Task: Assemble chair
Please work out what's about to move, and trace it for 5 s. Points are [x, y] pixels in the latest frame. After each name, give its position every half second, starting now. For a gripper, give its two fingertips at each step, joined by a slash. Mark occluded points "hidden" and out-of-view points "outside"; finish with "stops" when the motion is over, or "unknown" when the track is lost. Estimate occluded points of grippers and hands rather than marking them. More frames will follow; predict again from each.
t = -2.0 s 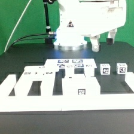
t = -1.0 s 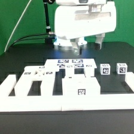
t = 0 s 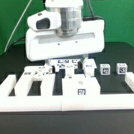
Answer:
white chair seat: [81, 87] [81, 87] [81, 87] [83, 86] [87, 86] [92, 86] [95, 86] [115, 88] [118, 90] stops
gripper: [54, 71]/[77, 68] [58, 76]/[81, 72] [61, 83]/[83, 79] [62, 85]/[84, 82] [70, 84]/[77, 83] [73, 84]/[74, 83] [76, 84]/[77, 83] [98, 86]/[99, 86] [100, 89]/[101, 89] [94, 89]/[107, 88] [88, 89]/[113, 88]

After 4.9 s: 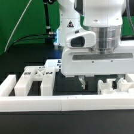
white chair leg: [89, 70] [89, 70] [89, 70] [89, 70] [89, 70] [89, 70] [89, 70] [89, 70] [89, 70] [89, 70] [93, 59]
gripper: [89, 89]/[113, 88] [86, 84]/[111, 83] [75, 66]/[100, 65] [79, 65]/[101, 63] [81, 64]/[102, 63] [83, 66]/[102, 65] [81, 68]/[101, 67] [81, 69]/[100, 68] [85, 69]/[96, 68] [86, 69]/[95, 69] [89, 56]/[98, 55]

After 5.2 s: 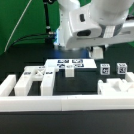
white chair leg: [96, 53] [103, 53] [108, 48] [124, 45] [127, 49] [132, 59] [133, 70] [133, 76] [133, 78] stops
gripper: [92, 50]/[101, 49] [100, 49]/[109, 48] [104, 40]/[113, 39] [118, 32]/[129, 31] [119, 32]/[130, 31] [126, 46]/outside [128, 58]/outside [131, 62]/outside [130, 67]/outside [129, 67]/outside [123, 67]/outside

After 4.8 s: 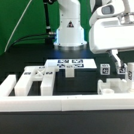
gripper: [124, 67]/outside [123, 68]/outside [127, 72]/outside [117, 73]/outside [125, 71]/outside [129, 72]/outside [131, 71]/outside [127, 71]/outside [126, 72]/outside [125, 75]/outside [131, 73]/outside

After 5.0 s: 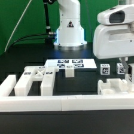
gripper: [131, 73]/outside [130, 72]/outside [132, 72]/outside [124, 73]/outside [125, 75]/outside [131, 77]/outside [132, 76]/outside [131, 76]/outside [131, 76]/outside [127, 77]/outside [125, 79]/outside

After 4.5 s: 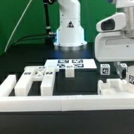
gripper: [127, 77]/outside [125, 79]/outside [129, 79]/outside [131, 78]/outside [131, 76]/outside [132, 76]/outside [132, 75]/outside [128, 74]/outside [125, 76]/outside [130, 78]/outside [129, 76]/outside

